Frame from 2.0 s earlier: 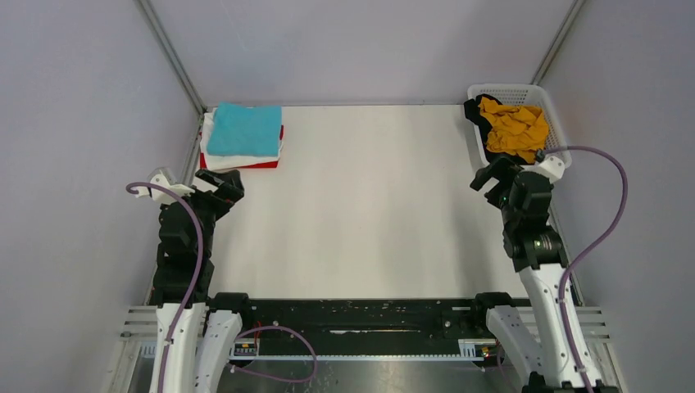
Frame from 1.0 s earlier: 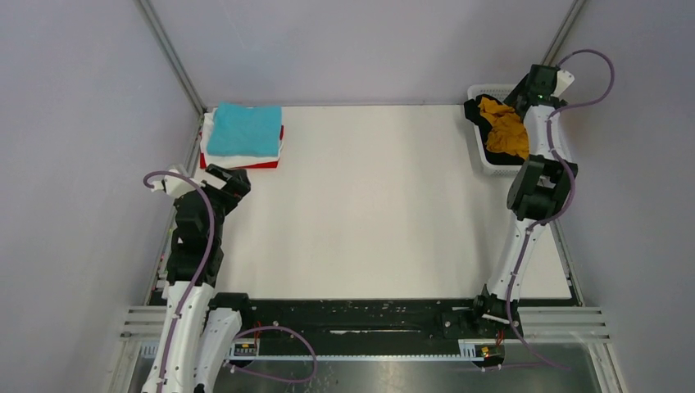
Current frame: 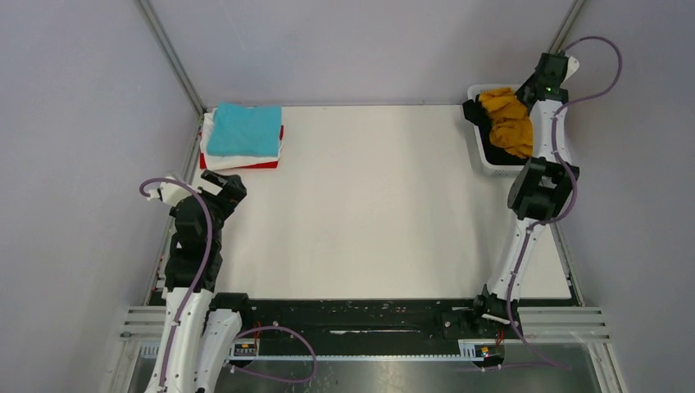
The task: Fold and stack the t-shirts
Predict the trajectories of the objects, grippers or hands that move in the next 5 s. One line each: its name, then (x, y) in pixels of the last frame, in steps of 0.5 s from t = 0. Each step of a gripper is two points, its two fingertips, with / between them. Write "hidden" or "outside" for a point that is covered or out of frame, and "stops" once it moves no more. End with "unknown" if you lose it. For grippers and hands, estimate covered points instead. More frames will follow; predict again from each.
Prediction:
orange t-shirt: (514, 119) (506, 58) (400, 85) (376, 189) (377, 197) (377, 199) (378, 199) (368, 207) (368, 207) (364, 207) (350, 170)
robot's left gripper: (215, 199)/(236, 176) (215, 206)/(237, 183) (221, 206)/(243, 184) (235, 203)/(258, 183) (285, 213)/(310, 199) (320, 185)/(341, 175) (351, 185)/(351, 185) (324, 202)/(325, 202) (319, 204)/(320, 204) (315, 195)/(315, 195) (257, 131)/(258, 130)
robot's right gripper: (524, 96)/(524, 96) (535, 11)/(535, 11) (406, 51)/(406, 51) (384, 166)/(410, 169) (417, 203)/(449, 208) (395, 210)/(424, 212) (395, 211)/(424, 212) (417, 184)/(446, 193) (403, 186)/(421, 191) (408, 194)/(408, 194) (465, 137)/(465, 137)

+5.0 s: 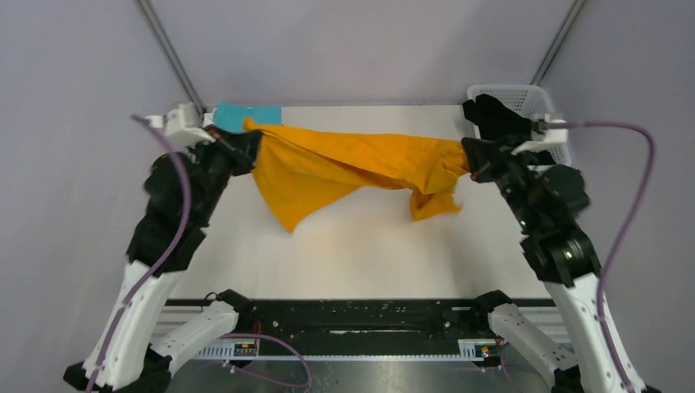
orange t-shirt: (350, 169) (342, 221) (353, 213) (356, 238) (356, 238) (356, 238) (355, 233) stops
robot's left gripper: (259, 131)/(260, 130) (163, 150)/(164, 150) (226, 108)/(227, 107) (253, 181)/(279, 168) (283, 186)/(310, 173) (290, 215)/(317, 203) (290, 215)/(317, 203) stops
robot's right gripper: (463, 137)/(463, 137) (539, 146)/(539, 146) (497, 103)/(497, 103) (422, 154)/(449, 157) (414, 174)/(439, 181) (408, 194)/(423, 199) (407, 185)/(418, 190) (405, 180)/(416, 185) (415, 185)/(415, 185) (410, 155)/(410, 155) (385, 106)/(403, 123)

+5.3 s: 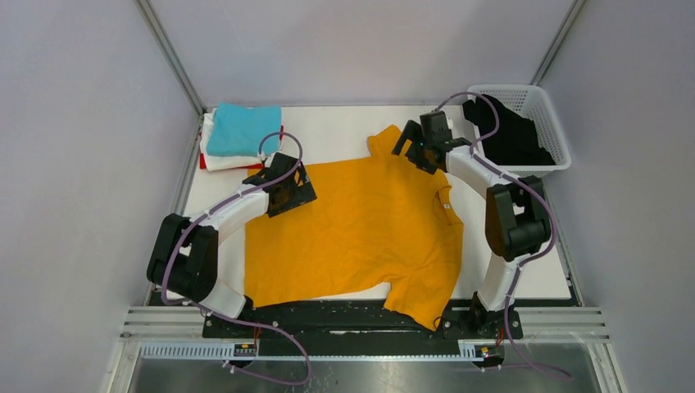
orange t-shirt: (357, 228) (360, 223) (374, 209) (382, 201) (382, 201) (380, 202) (376, 204) stops
robot's left gripper: (283, 210)/(311, 198) (302, 196)/(328, 185) (325, 167)/(349, 156) (303, 185)/(330, 174) (254, 232)/(277, 215) (265, 219)/(269, 216) (259, 232)/(260, 232) (253, 249)/(257, 245) (244, 264)/(259, 250) (253, 255)/(257, 251) (254, 253)/(255, 252)
robot's right gripper: (393, 152)/(417, 165) (393, 178)/(416, 190) (414, 158)/(432, 177) (418, 159)/(440, 174) (432, 186)/(455, 202) (434, 189)/(458, 205) (431, 206)/(457, 219) (411, 285)/(438, 281) (413, 298)/(440, 293) (413, 294)/(438, 289) (424, 293)/(428, 292)

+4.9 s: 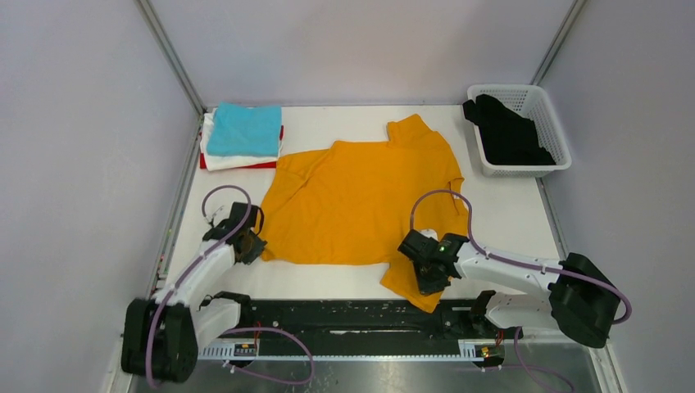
orange t-shirt: (372, 206) (372, 207) (371, 207) (372, 213) (373, 203) (373, 195) (371, 192) (372, 199) (373, 214) (374, 225) (374, 225)
robot's left gripper: (257, 253)/(257, 252) (253, 255)/(254, 254) (252, 256)/(253, 255) (253, 255)/(253, 254) (259, 220)/(259, 219) (256, 200)/(257, 199) (252, 202)/(272, 179) (277, 214)/(296, 193) (272, 252)/(293, 231) (257, 203)/(282, 182) (261, 182)/(282, 169)
robot's right gripper: (425, 293)/(426, 293) (414, 305)/(428, 300) (426, 304)/(426, 304) (429, 296)/(429, 296) (433, 229)/(433, 229) (435, 185)/(435, 185) (410, 173)/(439, 176) (399, 221)/(426, 227) (412, 257)/(440, 265) (410, 197)/(438, 205) (410, 171)/(438, 180)

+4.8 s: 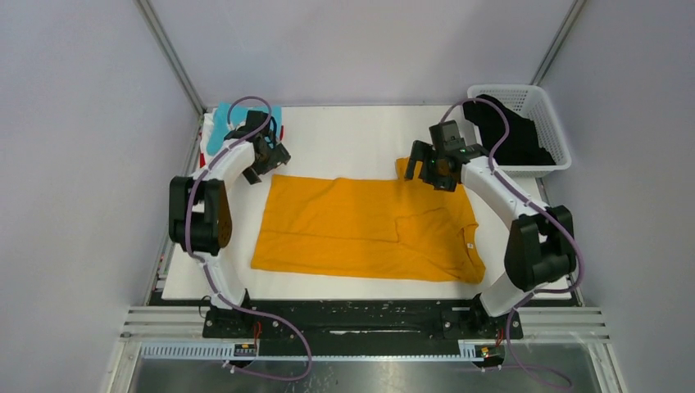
orange t-shirt: (374, 225) (374, 225) (374, 225) (374, 225) (374, 225) (374, 225) (373, 226) (369, 233) (368, 242) stops
robot's left gripper: (260, 179)/(283, 163) (266, 181)/(280, 173) (273, 183)/(274, 182) (271, 179)/(271, 178) (271, 180)/(272, 179) (271, 180)/(271, 180) (270, 186)/(271, 185) (269, 199)/(269, 198) (260, 206)/(261, 205) (259, 191)/(259, 191) (233, 226)/(253, 202)
robot's right gripper: (407, 178)/(435, 186) (414, 166)/(441, 177) (409, 140)/(434, 150) (410, 141)/(434, 149) (414, 150)/(432, 156) (427, 160)/(427, 160) (423, 166)/(423, 166) (427, 194)/(427, 194) (444, 211)/(444, 211) (446, 219)/(446, 219) (430, 261)/(461, 266)

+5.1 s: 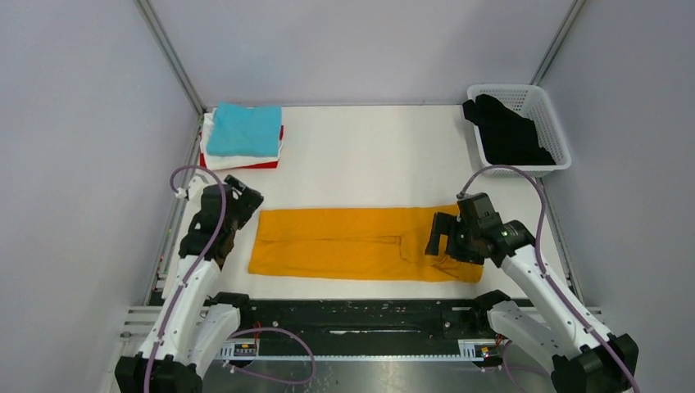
orange t-shirt: (367, 243) (367, 243) (365, 228) (366, 210) (367, 214) (367, 214) (367, 214) (367, 211) (367, 198) (367, 183) (367, 179)
robot's left gripper: (238, 218)/(258, 193) (274, 227)/(298, 209) (283, 237)/(306, 219) (345, 264)/(371, 252) (355, 269)/(385, 265) (315, 292)/(338, 291) (331, 304)/(338, 304) (338, 302)/(339, 302) (343, 261)/(344, 261) (340, 197)/(341, 197) (332, 180)/(347, 177)
robot's right gripper: (426, 252)/(456, 258) (408, 239)/(436, 249) (396, 203)/(421, 214) (361, 147)/(382, 160) (364, 124)/(385, 136) (389, 208)/(416, 215) (396, 299)/(417, 302) (393, 305)/(394, 306) (382, 265)/(382, 265) (386, 202)/(386, 202) (387, 173)/(396, 178)

